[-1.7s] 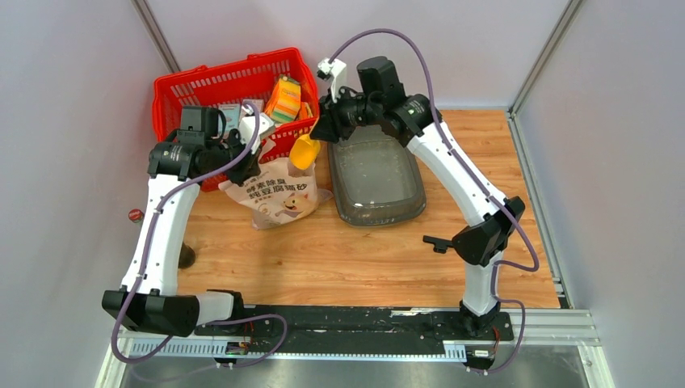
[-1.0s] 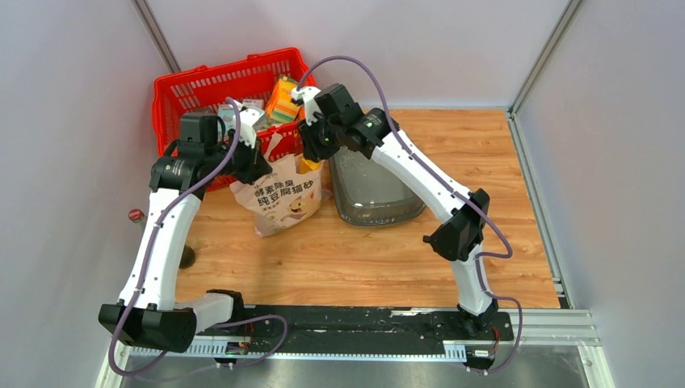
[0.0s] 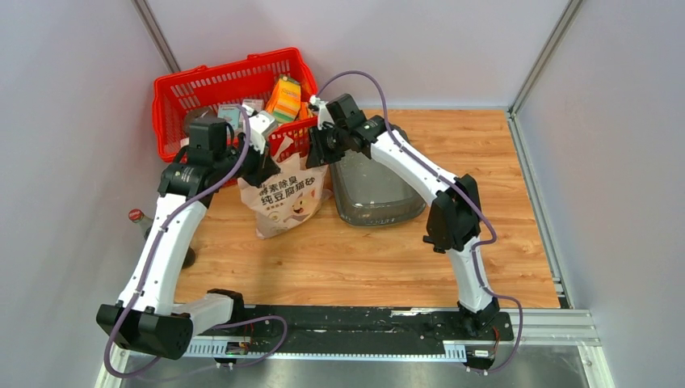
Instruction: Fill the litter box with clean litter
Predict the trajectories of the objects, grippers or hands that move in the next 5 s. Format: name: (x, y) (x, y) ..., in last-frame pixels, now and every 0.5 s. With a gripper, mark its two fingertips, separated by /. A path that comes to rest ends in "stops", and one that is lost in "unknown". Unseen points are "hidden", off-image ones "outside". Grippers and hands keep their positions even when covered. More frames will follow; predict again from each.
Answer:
yellow plastic scoop: hidden (300, 168) (307, 168) (319, 164) (322, 157) (325, 155) (329, 151) (335, 149) (347, 138) (385, 129) (401, 145)
robot's right gripper: (307, 169)/(312, 167) (296, 162)/(299, 163) (310, 157)/(312, 160) (328, 151)/(330, 155) (331, 141)/(333, 144) (340, 138)/(342, 142) (347, 132)/(348, 136) (357, 126)/(358, 130) (369, 118)/(369, 122) (414, 110)/(413, 114) (423, 133)/(424, 137)

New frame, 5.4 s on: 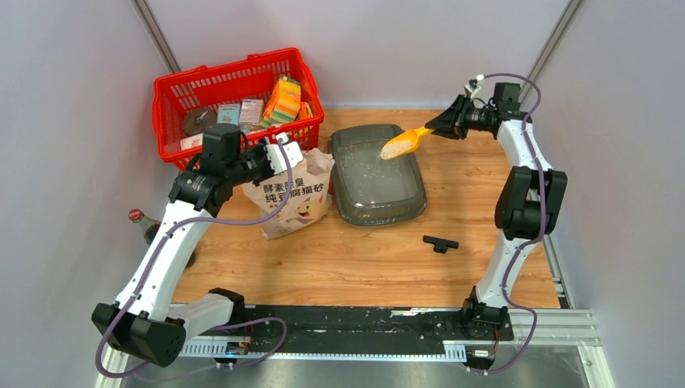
yellow plastic scoop: (405, 144) (413, 147) (399, 140) (371, 127) (334, 144) (325, 162) (322, 172) hidden hidden (319, 169) (326, 164)
robot's right gripper: (427, 126)/(428, 129) (434, 125)/(436, 128) (415, 121)/(419, 121) (385, 108)/(389, 106) (341, 127)/(344, 124) (325, 153)/(329, 149) (318, 168)/(323, 165) (314, 174)/(318, 172) (307, 176)/(312, 176) (315, 169)/(318, 170) (335, 149)/(338, 152)

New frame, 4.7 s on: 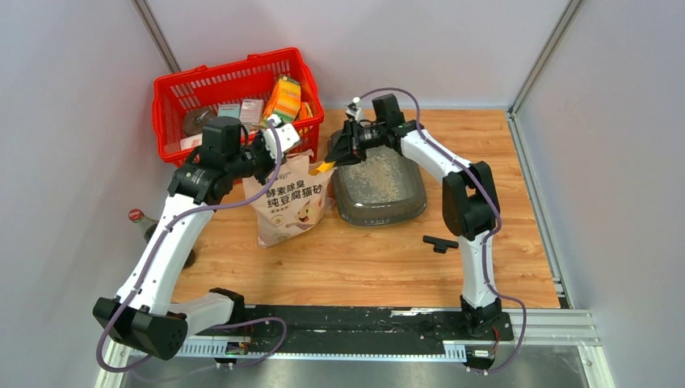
yellow plastic scoop: (319, 169) (327, 162) (330, 160) (333, 160) (343, 150) (361, 137) (396, 134) (398, 151) (397, 153) (409, 164) (395, 151)
robot's right gripper: (327, 160)/(329, 163) (339, 147)/(341, 150) (342, 145)/(344, 148) (347, 141)/(349, 144) (362, 129)/(363, 133) (380, 120)/(380, 125) (423, 116)/(423, 120) (417, 128)/(419, 131) (412, 135)/(415, 138) (423, 144)/(426, 146) (401, 134)/(406, 133)

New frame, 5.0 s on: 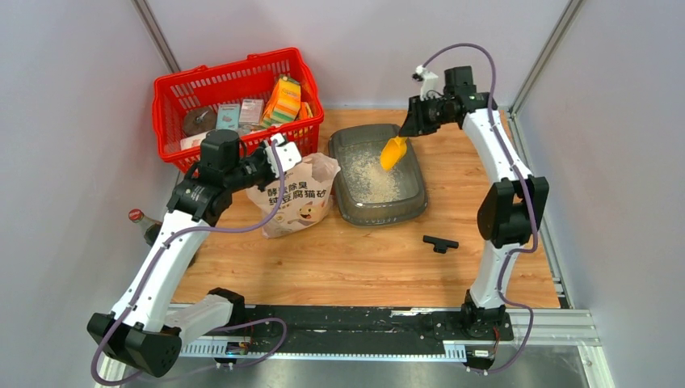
yellow plastic scoop: (395, 151) (351, 143) (331, 155) (323, 168) (320, 173) hidden hidden (320, 170) (327, 165) (329, 164) (333, 159)
robot's right gripper: (402, 134)/(406, 133) (372, 108)/(376, 105) (342, 139)/(345, 137) (319, 161)/(324, 158) (316, 171)/(321, 168) (315, 172)/(319, 170) (311, 171)/(314, 171) (322, 161)/(324, 163) (333, 154)/(335, 157) (339, 150)/(341, 153) (346, 141)/(347, 144)

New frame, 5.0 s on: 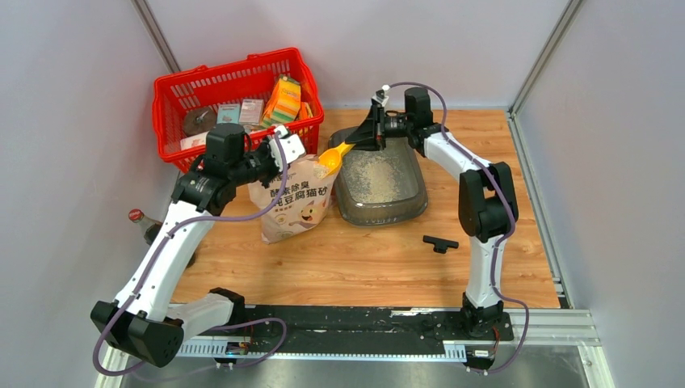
yellow plastic scoop: (333, 159) (339, 155) (353, 144) (379, 135) (384, 141) (392, 148) (406, 153) (420, 156) (425, 145) (409, 130) (357, 128)
robot's right gripper: (347, 141)/(348, 144) (357, 135)/(358, 139) (373, 125)/(374, 129) (403, 119)/(403, 123) (404, 127)/(406, 131) (406, 136)/(408, 139) (429, 135)/(431, 139) (440, 144)/(443, 147) (446, 128)/(450, 130) (427, 112)/(431, 113) (369, 112)/(372, 110)

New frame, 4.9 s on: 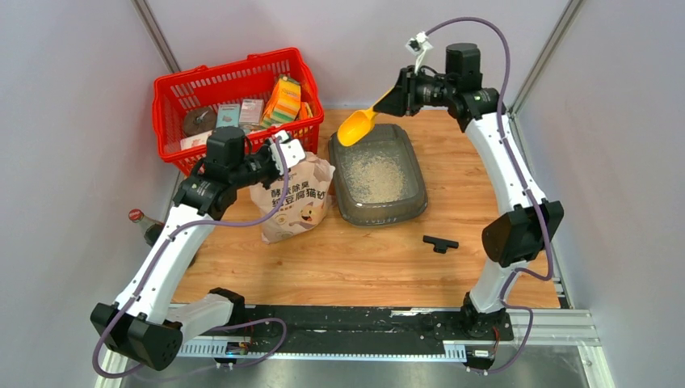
yellow plastic scoop: (360, 124) (338, 149) (325, 163) (321, 169) (319, 174) (319, 174) (319, 171) (324, 167) (331, 162) (340, 155) (348, 151)
robot's right gripper: (376, 108)/(379, 106) (342, 139)/(345, 136) (327, 150)/(331, 147) (317, 167)/(322, 163) (317, 169)/(322, 166) (315, 173)/(319, 171) (314, 168)/(317, 168) (332, 159)/(334, 161) (345, 147)/(346, 149) (357, 137)/(358, 140) (372, 129)/(373, 132)

